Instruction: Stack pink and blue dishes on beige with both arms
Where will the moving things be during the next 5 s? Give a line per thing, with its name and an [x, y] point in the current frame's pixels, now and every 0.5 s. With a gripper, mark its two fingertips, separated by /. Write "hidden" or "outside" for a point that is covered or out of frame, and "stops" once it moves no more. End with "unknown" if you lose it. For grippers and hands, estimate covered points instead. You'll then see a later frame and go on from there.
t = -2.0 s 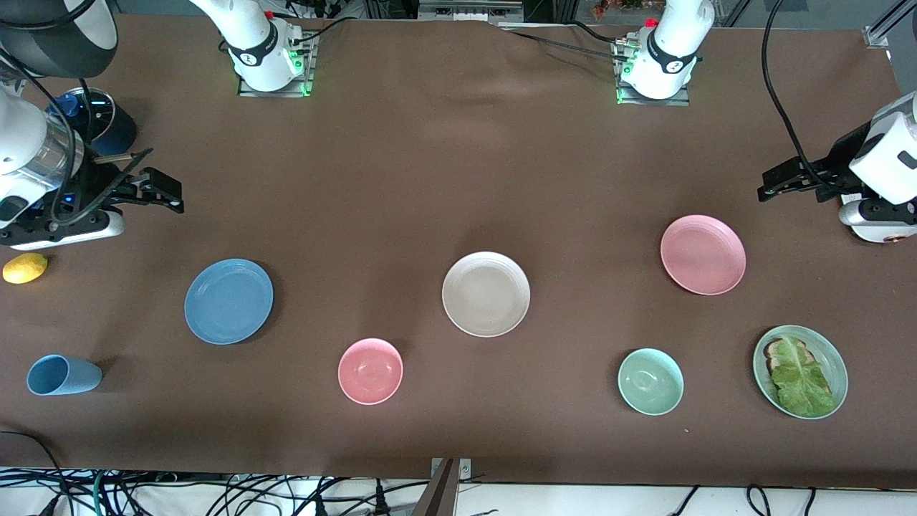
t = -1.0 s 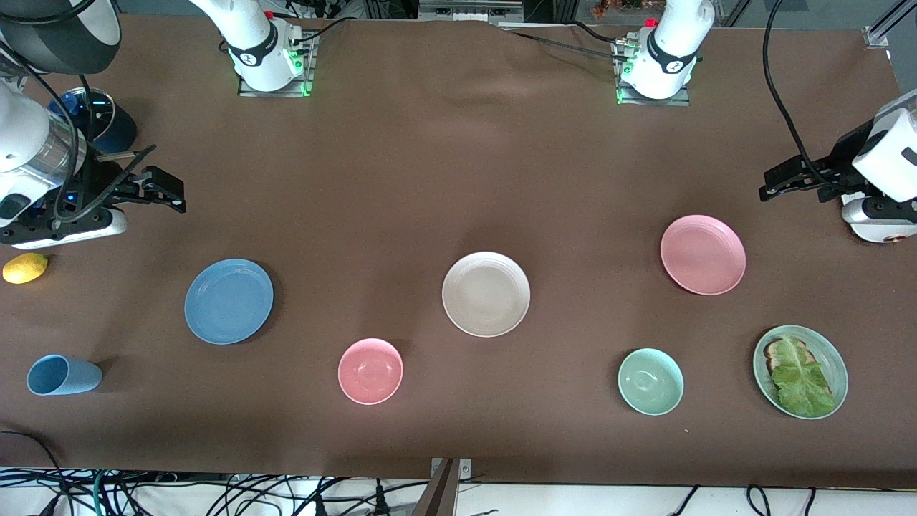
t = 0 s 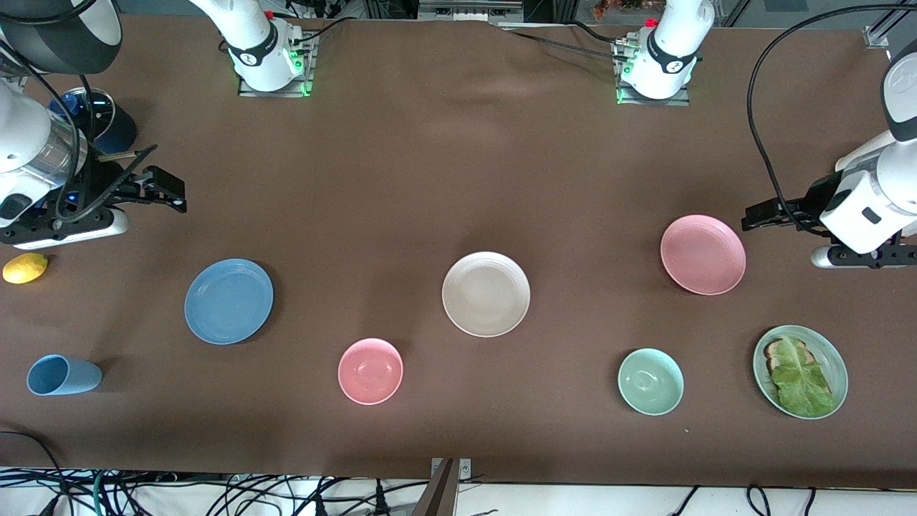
robot's left gripper: [745, 224]/[794, 224] [764, 248]/[811, 245] [777, 260]/[817, 263] [770, 263]/[805, 270] [757, 262]/[789, 271] [744, 258]/[773, 270] [735, 251]/[762, 264] [730, 252]/[756, 263] [730, 254]/[754, 260] [731, 257]/[747, 260] [735, 259]/[737, 260]

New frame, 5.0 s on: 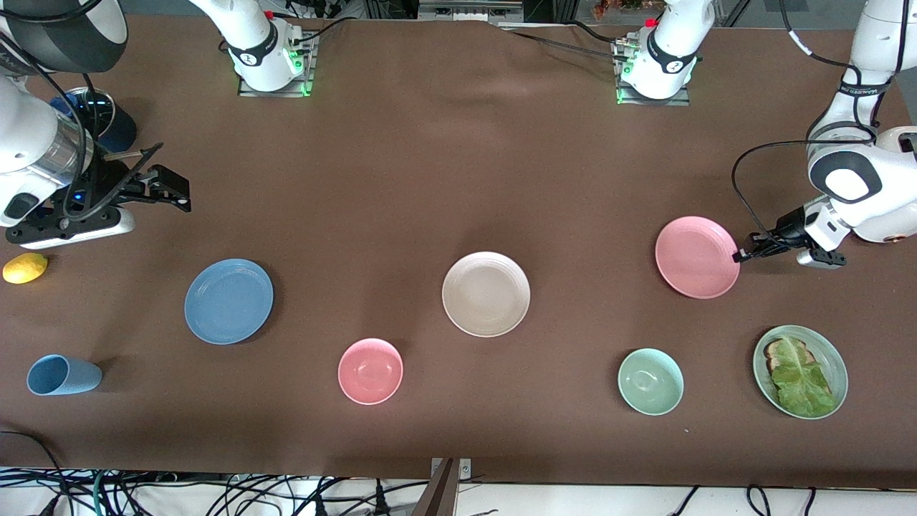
pink plate: [698, 258] [703, 258] [682, 260] [646, 262] [584, 261] [532, 272] [501, 282] [484, 290] stops
robot's left gripper: [735, 259]/[737, 260] [737, 261]/[738, 261] [742, 261]/[743, 261] [689, 267]/[690, 267] [626, 265]/[628, 265] [575, 272]/[576, 272] [537, 274]/[539, 274] [522, 281]/[524, 281] [523, 286]/[529, 285] [522, 292]/[553, 288] [583, 288]/[619, 286]
robot's right gripper: [129, 216]/[186, 206] [129, 216]/[186, 206] [129, 216]/[186, 206] [130, 218]/[186, 208] [129, 225]/[185, 215] [118, 227]/[174, 219] [125, 243]/[179, 236] [126, 276]/[176, 267] [134, 313]/[176, 305] [149, 308]/[187, 301] [164, 302]/[193, 297]

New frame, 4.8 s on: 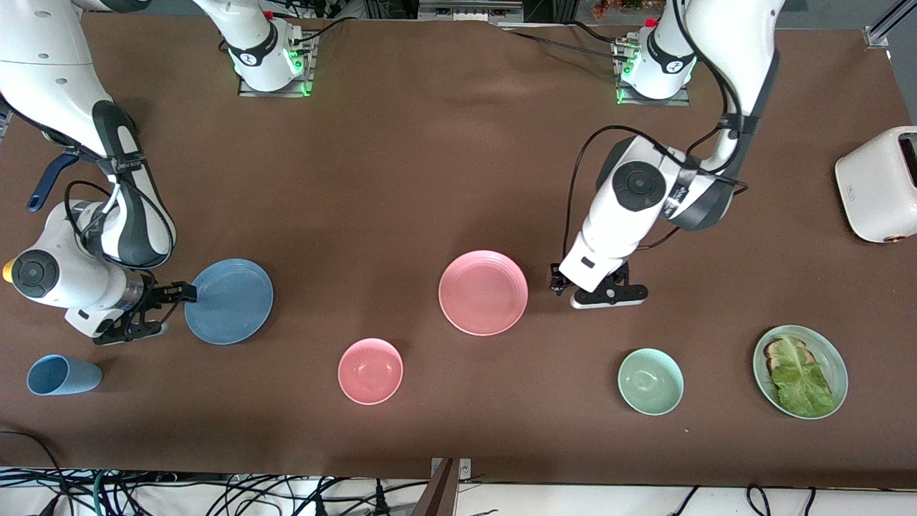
blue plate: [229, 301] [227, 301] [226, 297] [226, 295] [244, 293] [315, 283] [406, 273] [453, 273] [471, 280] [487, 287] [486, 288]
robot's left gripper: [557, 290]/[592, 287] [627, 277]/[667, 277] [713, 255]/[764, 258] [749, 249]/[805, 251] [758, 243]/[816, 245] [752, 219]/[811, 224] [767, 204]/[825, 207] [768, 196]/[826, 198] stops
robot's right gripper: [159, 304]/[192, 297] [170, 300]/[191, 297] [177, 299]/[188, 297] [180, 297]/[183, 297] [183, 301]/[184, 301] [259, 291]/[261, 290] [357, 266]/[359, 266] [419, 265]/[420, 265] [442, 269]/[444, 269] [443, 273]/[445, 274] [429, 277]/[449, 281]

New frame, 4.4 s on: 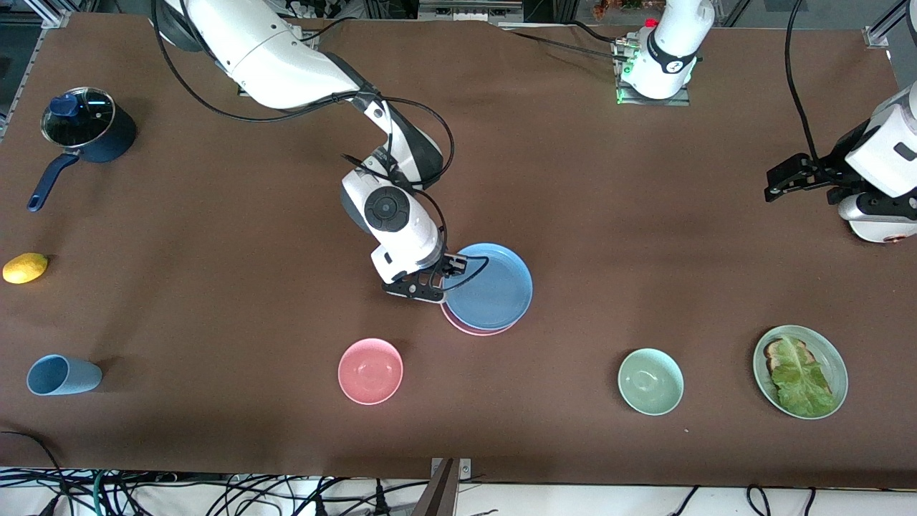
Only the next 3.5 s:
robot's right gripper: [444, 273]/[445, 273] [431, 276]/[449, 280] [373, 285]/[413, 292] [242, 265]/[289, 264] [125, 229]/[177, 225] [110, 224]/[162, 220] stops

